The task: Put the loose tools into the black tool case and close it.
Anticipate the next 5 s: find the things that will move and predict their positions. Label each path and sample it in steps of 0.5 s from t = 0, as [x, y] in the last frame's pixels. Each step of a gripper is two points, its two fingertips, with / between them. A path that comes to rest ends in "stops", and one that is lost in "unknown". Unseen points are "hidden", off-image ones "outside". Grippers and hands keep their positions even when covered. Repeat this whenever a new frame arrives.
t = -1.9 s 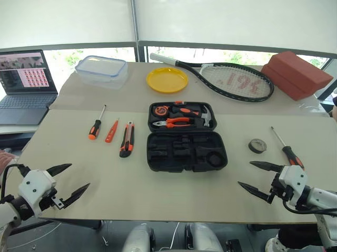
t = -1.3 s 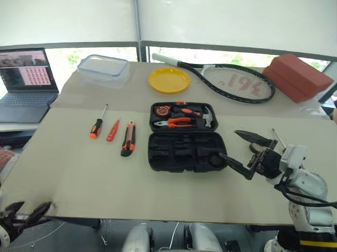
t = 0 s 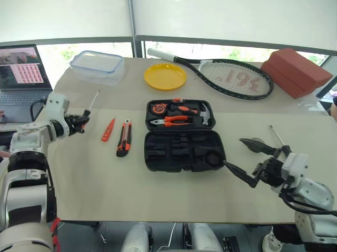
small orange and black screwdriver: [87, 114] [170, 133] [172, 134] [173, 137] [172, 137] [174, 138] [173, 139] [171, 139] [169, 139] stops
large black and orange screwdriver: [289, 151] [293, 154] [292, 153] [291, 152] [290, 152] [292, 153] [291, 153] [289, 152] [287, 151] [288, 151] [293, 137]
left gripper: [82, 119]/[90, 118] [164, 131]/[163, 136] [166, 132]/[165, 137] [168, 134]/[167, 139] [171, 123]/[171, 132] [180, 133]/[179, 137] [180, 135]/[179, 138] [163, 138]/[165, 152] [147, 140]/[151, 165] [143, 140]/[147, 170] [141, 141]/[146, 170]
right gripper: [239, 139]/[223, 161] [258, 132]/[240, 154] [258, 135]/[239, 156] [257, 137]/[237, 157] [256, 138]/[236, 159] [260, 140]/[239, 159] [263, 141]/[241, 160] [278, 140]/[258, 156] [293, 139]/[274, 151] [292, 150]/[279, 156] [298, 138]/[291, 142]

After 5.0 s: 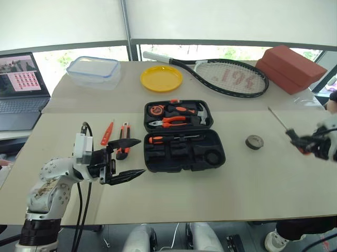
large black and orange screwdriver: [293, 137] [213, 133] [196, 138] [197, 142] [197, 143] [196, 143] [196, 143] [197, 142] [196, 142] [198, 143] [199, 142]
orange voltage tester pen: [107, 134] [110, 131] [109, 131] [108, 131] [108, 132] [107, 132] [108, 132] [110, 131] [108, 132] [104, 131] [144, 134]
left gripper: [141, 141]/[146, 170] [126, 144]/[134, 167] [124, 145]/[133, 167] [125, 144]/[135, 166] [125, 142]/[135, 163] [108, 145]/[121, 163] [68, 156]/[88, 166] [49, 154]/[72, 156] [92, 133]/[108, 133] [100, 129]/[108, 129] [138, 132]/[141, 136]
right gripper: [298, 138]/[291, 142] [220, 131]/[218, 136] [203, 135]/[202, 141] [199, 128]/[192, 142] [193, 135]/[190, 143] [199, 138]/[196, 144] [222, 132]/[214, 146] [241, 126]/[228, 146] [229, 118]/[217, 141] [228, 114]/[216, 139] [222, 117]/[213, 144]

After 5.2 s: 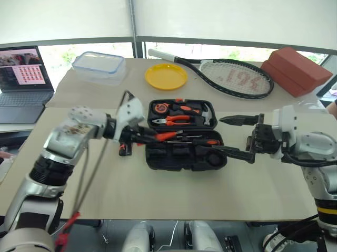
orange voltage tester pen: [165, 137] [172, 144] [174, 146] [175, 147] [173, 147] [172, 148] [171, 148] [169, 148] [168, 149] [172, 148] [169, 149]
left gripper: [157, 133]/[158, 140] [163, 140]/[164, 148] [168, 142]/[168, 149] [171, 143]/[171, 150] [173, 141]/[173, 147] [175, 140]/[175, 144] [176, 142]/[175, 145] [174, 146]/[173, 149] [133, 142]/[145, 149] [76, 154]/[99, 164] [119, 139]/[138, 139]
right gripper: [219, 120]/[212, 146] [219, 131]/[212, 156] [220, 136]/[213, 160] [220, 139]/[212, 162] [220, 138]/[212, 161] [220, 138]/[212, 160] [221, 138]/[212, 159] [220, 137]/[211, 158] [230, 133]/[220, 156] [241, 130]/[227, 154] [233, 119]/[221, 143]

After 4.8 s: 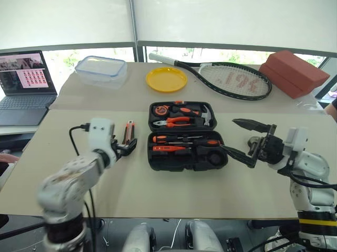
small orange and black screwdriver: [171, 139] [172, 139] [171, 139] [172, 138] [176, 137] [175, 137] [176, 137] stops
large black and orange screwdriver: [200, 143] [202, 143] [201, 143] [202, 143] [205, 143] [205, 142] [206, 142] stops
orange voltage tester pen: [168, 149] [170, 149] [168, 149] [170, 149] [174, 148] [174, 148] [175, 148] stops
orange and black utility knife: [127, 139] [129, 139] [129, 139] [161, 154] [184, 162] [188, 154] [186, 156] [187, 159] stops
roll of black tape: [256, 143] [258, 144] [257, 143] [258, 144] [262, 145] [261, 145] [261, 146] stops
black tool case: [186, 137] [187, 138] [186, 138] [187, 138] [191, 137] [191, 136] [191, 136] stops
left gripper: [116, 139]/[137, 139] [124, 140]/[140, 140] [126, 140]/[135, 140] [155, 152]/[159, 159] [177, 159]/[179, 170] [180, 151]/[182, 161] [178, 153]/[180, 163] [183, 151]/[185, 166] [184, 141]/[185, 148] [183, 150]/[183, 153] [185, 156]/[185, 159]
right gripper: [232, 120]/[220, 145] [235, 117]/[221, 140] [239, 120]/[224, 143] [242, 134]/[232, 161] [243, 143]/[235, 171] [243, 142]/[233, 169] [243, 138]/[233, 164] [241, 135]/[231, 161] stops

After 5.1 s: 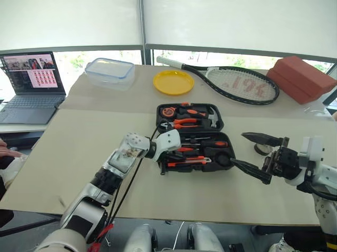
small orange and black screwdriver: [179, 139] [175, 138] [175, 138] [173, 138] [174, 138] [175, 138] [176, 138] [175, 138] [173, 138] [171, 138] [169, 145]
large black and orange screwdriver: [208, 144] [204, 143] [204, 142] [202, 141] [203, 142] [204, 141] [205, 141] [205, 141] [203, 141] [201, 141] [199, 149]
orange voltage tester pen: [177, 150] [173, 149] [173, 148] [171, 148] [172, 148] [172, 148] [173, 148] [173, 148] [171, 148] [168, 149] [166, 156]
orange and black utility knife: [186, 161] [182, 160] [182, 160] [180, 160] [181, 160] [182, 160] [183, 160] [182, 160] [180, 160] [178, 160] [176, 168]
roll of black tape: [263, 148] [260, 145] [259, 145] [258, 143] [255, 144] [239, 150] [226, 154] [224, 155] [220, 156] [217, 156] [216, 165]
black tool case: [194, 139] [191, 138] [190, 137] [187, 137] [188, 137] [189, 136] [191, 136] [190, 136] [188, 136] [186, 136] [184, 143]
left gripper: [186, 156]/[185, 160] [170, 125]/[181, 138] [134, 139]/[141, 163] [145, 140]/[149, 168] [149, 144]/[151, 172] [149, 144]/[152, 173] [149, 144]/[152, 172] [147, 139]/[150, 160] [147, 135]/[148, 146] [150, 132]/[150, 134] [139, 139]/[139, 141]
right gripper: [241, 134]/[229, 159] [264, 135]/[249, 154] [289, 150]/[269, 162] [266, 138]/[254, 151] [253, 145]/[245, 153] [236, 151]/[230, 157] [223, 155]/[217, 161] [223, 149]/[218, 153] [223, 138]/[221, 141] [216, 129]/[216, 131] [218, 130]/[218, 132]

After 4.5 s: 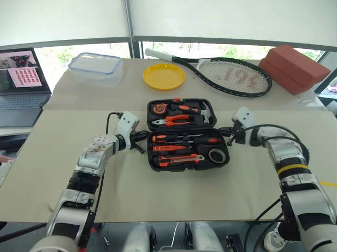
small orange and black screwdriver: [171, 138] [169, 145] [167, 152] [168, 155] [168, 155] [169, 154] [170, 154] [168, 149] [168, 152] hidden hidden
large black and orange screwdriver: [201, 141] [199, 149] [198, 156] [199, 160] [200, 160] [201, 160] [202, 160] [200, 154] [199, 156] hidden hidden
orange voltage tester pen: [168, 149] [166, 156] [164, 163] [165, 167] [165, 167] [166, 167] [167, 166] [166, 161] [165, 163] hidden hidden
orange and black utility knife: [178, 160] [176, 168] [174, 177] [174, 181] [174, 181] [175, 181] [176, 181] [175, 174] [174, 176] hidden hidden
roll of black tape: [217, 156] [216, 165] [215, 174] [217, 179] [217, 179] [218, 179] [219, 178] [216, 171] [216, 173] hidden hidden
black tool case: [186, 136] [184, 143] [183, 151] [184, 154] [184, 154] [185, 154] [186, 154] [185, 139] [187, 155] [189, 164] [185, 164]
left gripper: [150, 132]/[150, 134] [139, 139]/[139, 141] [128, 146]/[128, 148] [140, 135]/[140, 138] [151, 132]/[151, 135] [152, 133]/[152, 135] [154, 134]/[154, 137] [147, 123]/[148, 127] [141, 140]/[145, 145] [123, 154]/[126, 163] [148, 141]/[148, 144]
right gripper: [216, 129]/[216, 131] [218, 130]/[218, 132] [220, 130]/[220, 133] [211, 132]/[211, 134] [210, 133]/[210, 135] [212, 133]/[212, 136] [212, 132]/[212, 135] [217, 124]/[217, 127] [236, 132]/[220, 148] [253, 151]/[248, 159] [225, 190]/[225, 192]

